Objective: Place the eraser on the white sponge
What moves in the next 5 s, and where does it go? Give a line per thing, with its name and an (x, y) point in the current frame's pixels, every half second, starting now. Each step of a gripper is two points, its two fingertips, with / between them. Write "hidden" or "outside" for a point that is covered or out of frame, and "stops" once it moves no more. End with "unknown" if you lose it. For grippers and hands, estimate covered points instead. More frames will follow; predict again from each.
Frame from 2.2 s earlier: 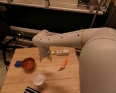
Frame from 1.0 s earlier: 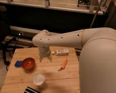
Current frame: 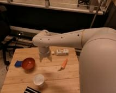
robot's right gripper: (41, 61)/(52, 60) (38, 61)/(49, 58) (25, 73)/(35, 63) (19, 84)/(29, 72) (19, 85)/(28, 73) outside/(24, 80) outside/(28, 86) outside/(29, 87) outside/(31, 87) outside/(35, 85) outside/(36, 86)

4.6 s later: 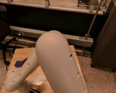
black eraser with white stripes: (32, 92) (32, 92) (32, 92) (31, 92) (28, 87) (22, 80) (23, 73) (25, 66) (22, 64) (21, 62) hidden
robot's right gripper: outside/(36, 85) outside/(36, 86) outside/(35, 88) outside/(31, 92) (25, 86)/(26, 85) (19, 79)/(19, 78) (24, 70)/(25, 69) (26, 62)/(27, 62) (21, 62)/(21, 61) (21, 60)/(21, 59) (17, 62)/(18, 61)

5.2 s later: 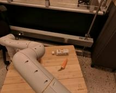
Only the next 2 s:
robot's right gripper: (18, 62)/(18, 61) (20, 61)/(21, 60) (20, 61)/(22, 60) (18, 64)/(25, 59) (17, 66)/(26, 58)

